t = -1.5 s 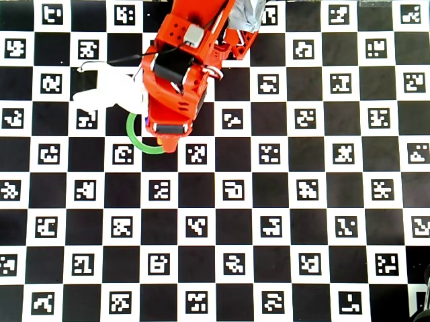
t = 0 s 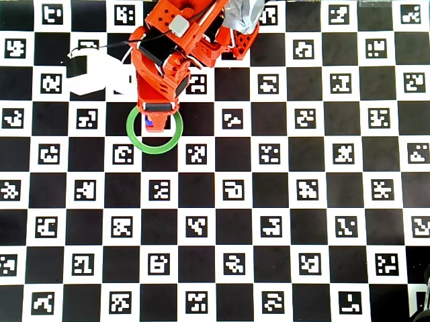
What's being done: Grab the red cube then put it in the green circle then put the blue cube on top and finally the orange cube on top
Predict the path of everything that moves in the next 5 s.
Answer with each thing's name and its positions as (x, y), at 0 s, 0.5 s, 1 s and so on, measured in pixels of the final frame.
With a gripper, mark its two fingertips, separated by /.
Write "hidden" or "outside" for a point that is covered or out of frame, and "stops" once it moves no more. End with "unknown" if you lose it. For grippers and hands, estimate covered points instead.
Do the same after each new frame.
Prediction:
red robot gripper: (157, 125)/(157, 104) (156, 125)/(156, 104) (156, 125)/(156, 104) (161, 144)/(157, 103) (162, 140)/(158, 99) (161, 129)/(163, 86) (191, 93)/(188, 84) (228, 133)/(223, 132) (231, 132)/(225, 132) (233, 123)/(228, 123) (229, 121)/(224, 120)

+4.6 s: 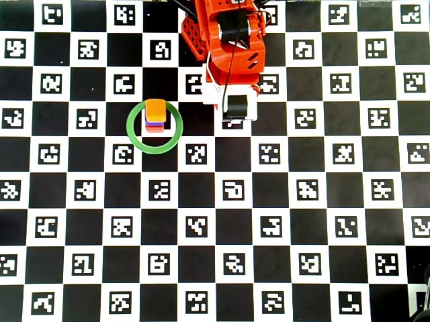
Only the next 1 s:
red robot gripper: (234, 121)/(228, 121) (228, 121)/(222, 120) (225, 121)/(220, 120)

